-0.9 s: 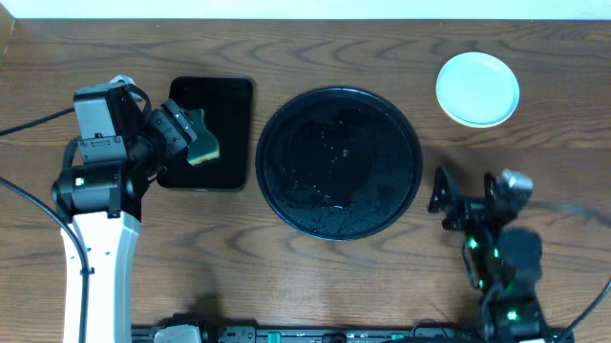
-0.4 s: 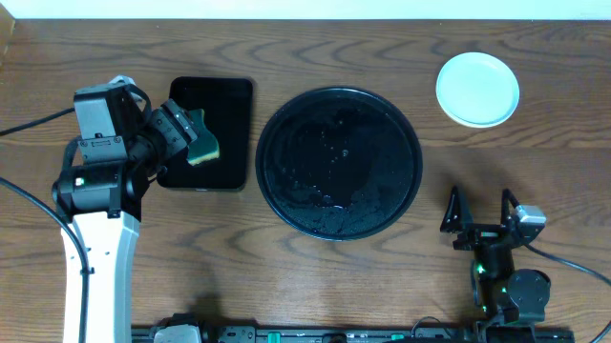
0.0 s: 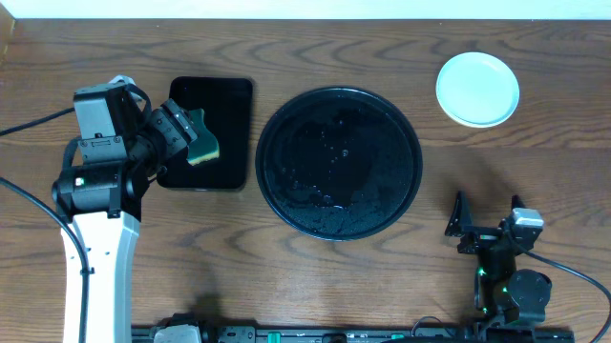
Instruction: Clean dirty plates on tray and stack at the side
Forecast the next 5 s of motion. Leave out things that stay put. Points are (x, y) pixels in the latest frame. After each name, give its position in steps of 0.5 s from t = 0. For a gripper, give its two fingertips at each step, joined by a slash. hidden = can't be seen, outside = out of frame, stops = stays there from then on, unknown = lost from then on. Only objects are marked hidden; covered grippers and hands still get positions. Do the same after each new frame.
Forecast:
robot's left gripper: (156, 118)/(193, 98) (156, 118)/(193, 98) (156, 118)/(193, 98) (175, 131)/(216, 124) (195, 157)/(235, 164) (194, 179)/(235, 187) (182, 187)/(226, 192) (177, 186)/(221, 191) stops

